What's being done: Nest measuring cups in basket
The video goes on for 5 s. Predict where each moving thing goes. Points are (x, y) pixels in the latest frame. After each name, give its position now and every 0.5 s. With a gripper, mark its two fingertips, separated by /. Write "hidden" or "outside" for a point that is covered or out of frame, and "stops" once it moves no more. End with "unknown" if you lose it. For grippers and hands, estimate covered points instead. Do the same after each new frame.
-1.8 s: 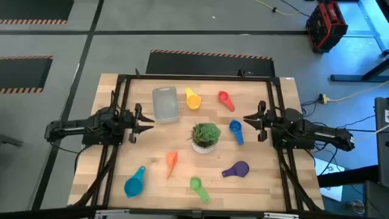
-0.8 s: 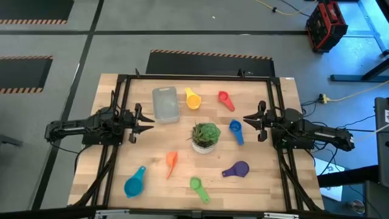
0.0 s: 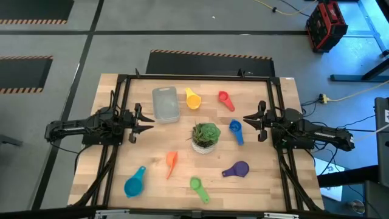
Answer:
robot's left gripper: (155, 122)/(154, 127) (155, 122)/(154, 126) (155, 116)/(154, 124) (154, 115)/(154, 125) (150, 108)/(149, 117) (153, 126)/(153, 132) (135, 156)/(141, 160) (122, 170)/(128, 176) (120, 173)/(126, 181) (126, 174)/(131, 182) (128, 174)/(132, 181)

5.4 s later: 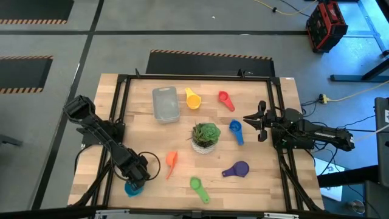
teal measuring cup: (135, 184) (140, 184) (145, 185) (165, 164) (174, 134) (175, 113) (171, 94) (170, 99) (169, 101) (168, 104) (167, 107)
robot's left gripper: (129, 175)/(131, 180) (130, 178)/(130, 178) (143, 181)/(143, 182) (164, 161)/(165, 161) (173, 133)/(173, 133) (173, 108)/(174, 108) (166, 94)/(167, 94) (165, 97)/(165, 98) (162, 99)/(163, 99) (162, 102)/(162, 102) (161, 105)/(162, 105)

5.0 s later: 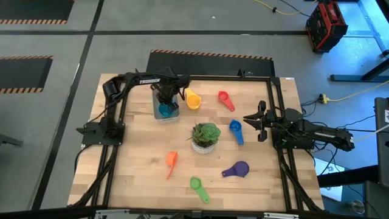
robot's left gripper: (161, 105)/(162, 105) (161, 105)/(162, 105) (161, 104)/(164, 107) (160, 104)/(163, 107) (159, 102)/(161, 106) (168, 89)/(171, 93) (168, 103)/(169, 108) (169, 109)/(170, 113) stops
robot's right gripper: (243, 120)/(243, 118) (243, 120)/(243, 118) (243, 120)/(243, 118) (243, 120)/(243, 118) (243, 120)/(243, 118) (243, 120)/(243, 118) (244, 119)/(244, 116) (251, 109)/(252, 102) (245, 93)/(248, 87) (230, 79)/(235, 75) (214, 82)/(219, 78)

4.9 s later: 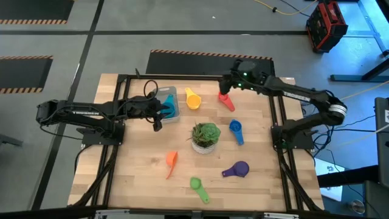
yellow measuring cup: (193, 100) (193, 100) (193, 100) (193, 100) (194, 100) (194, 102) (194, 102) (193, 100) (184, 88) (178, 75) (173, 76)
robot's left gripper: (170, 108)/(171, 113) (170, 108)/(171, 113) (170, 108)/(171, 113) (170, 108)/(171, 113) (170, 108)/(171, 113) (170, 108)/(171, 113) (170, 108)/(171, 113) (169, 96)/(172, 100) (168, 85)/(171, 88) (165, 80)/(168, 82) (168, 82)/(171, 85)
robot's right gripper: (217, 80)/(222, 77) (206, 87)/(210, 83) (197, 94)/(201, 91) (196, 97)/(200, 94) (196, 101)/(200, 97) (198, 99)/(199, 98) (198, 99)/(198, 98) (197, 97)/(198, 97) (187, 86)/(188, 85) (183, 72)/(183, 71) (178, 73)/(179, 72)

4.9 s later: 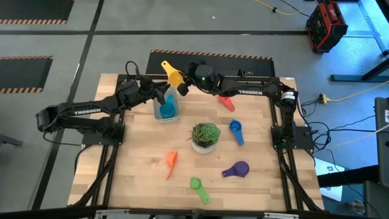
yellow measuring cup: (174, 75) (171, 78) (171, 78) (170, 78) (170, 78) (170, 78) (171, 81) (173, 84) (175, 89) (171, 85) (168, 89)
robot's left gripper: (168, 82)/(170, 84) (166, 80)/(170, 82) (164, 78)/(168, 80) (165, 78)/(166, 79) (165, 78)/(165, 79) (165, 78)/(165, 78) (164, 78)/(165, 78) (166, 80)/(166, 80) (170, 87)/(170, 87) (167, 82)/(168, 82) (164, 86)/(164, 86)
robot's right gripper: (179, 72)/(179, 71) (176, 75)/(177, 74) (175, 76)/(176, 75) (174, 76)/(175, 75) (173, 78)/(175, 75) (171, 80)/(174, 75) (172, 79)/(175, 74) (178, 76)/(181, 70) (204, 79)/(206, 73) (211, 97)/(211, 92) (211, 98)/(212, 93)

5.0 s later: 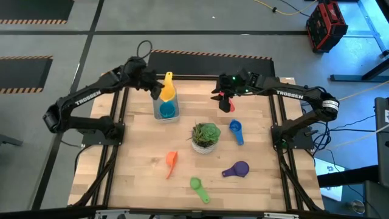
yellow measuring cup: (168, 89) (169, 97) (169, 103) (168, 104) stops
robot's left gripper: (164, 86)/(164, 86) (167, 97)/(167, 97) (165, 99)/(165, 99) (165, 102)/(165, 102) (163, 101)/(164, 102) stops
robot's right gripper: (211, 98)/(212, 93) (211, 98)/(212, 93) (211, 98)/(212, 93) (211, 98)/(212, 93) (211, 98)/(212, 93) (211, 98)/(212, 93) (211, 98)/(212, 93) (211, 99)/(212, 93) (210, 102)/(212, 90) (211, 106)/(213, 92) (219, 124)/(220, 111)

